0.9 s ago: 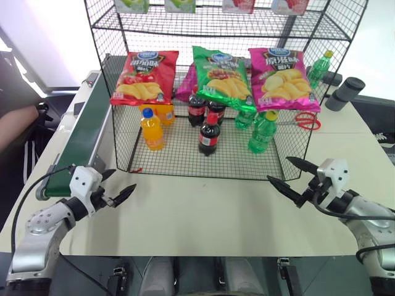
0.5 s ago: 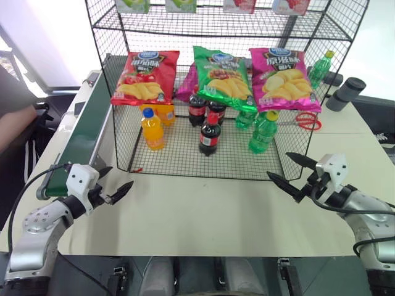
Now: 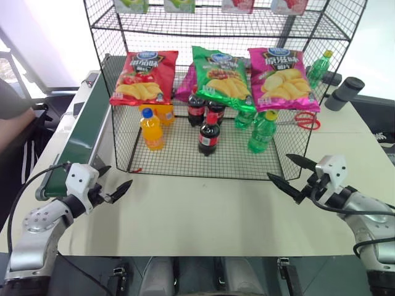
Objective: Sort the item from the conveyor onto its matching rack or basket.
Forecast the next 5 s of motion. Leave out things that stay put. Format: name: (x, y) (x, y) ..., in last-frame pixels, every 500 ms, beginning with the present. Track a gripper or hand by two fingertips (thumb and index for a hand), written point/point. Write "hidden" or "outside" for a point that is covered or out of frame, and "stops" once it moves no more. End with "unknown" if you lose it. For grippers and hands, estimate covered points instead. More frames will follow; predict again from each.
cola bottle with red cap: (209, 135) (209, 135) (209, 135) (200, 134) (77, 99) (64, 48) (98, 45) (102, 58) (94, 71) (84, 86) (73, 107)
left gripper: (112, 166)/(133, 179) (111, 164)/(133, 178) (112, 165)/(133, 178) (113, 163)/(134, 176) (113, 163)/(135, 176) (105, 161)/(129, 172) (77, 154)/(106, 158) (57, 154)/(87, 153) (54, 154)/(85, 151) (54, 155)/(84, 151) (51, 157)/(82, 153)
right gripper: (286, 155)/(267, 173) (280, 153)/(261, 171) (279, 152)/(260, 170) (277, 150)/(258, 168) (277, 149)/(258, 167) (274, 145)/(255, 163) (271, 140)/(250, 157) (262, 139)/(240, 154) (240, 147)/(222, 165) (234, 149)/(217, 169) (225, 153)/(210, 176)
human hand: outside (37, 94)/(43, 83) (199, 115)/(210, 121) (196, 116)/(206, 121) (41, 49)/(56, 45) (42, 20)/(55, 16) (82, 22)/(92, 19) (76, 29)/(87, 30) (37, 91)/(46, 86) outside outside

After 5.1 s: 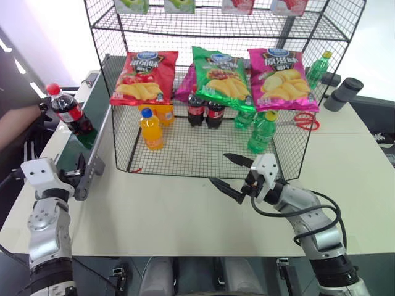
cola bottle with red cap: (70, 112) (59, 141) (49, 158) (98, 140) (189, 160) (201, 169) (202, 162) (214, 138) (210, 135) stops
left gripper: (51, 158)/(82, 153) (51, 158)/(81, 153) (47, 159)/(73, 153) (93, 147)/(123, 153) (186, 162)/(201, 184) (196, 169)/(209, 195) (190, 165)/(206, 192) (146, 165)/(166, 180) (149, 163)/(169, 178) (151, 161)/(170, 178) (142, 161)/(161, 177)
right gripper: (223, 154)/(208, 178) (222, 155)/(207, 178) (220, 157)/(206, 179) (213, 155)/(201, 180) (206, 154)/(195, 179) (207, 157)/(191, 184) (207, 154)/(191, 174) (221, 135)/(203, 142) (217, 132)/(197, 138) (230, 136)/(209, 143) (265, 150)/(245, 166)

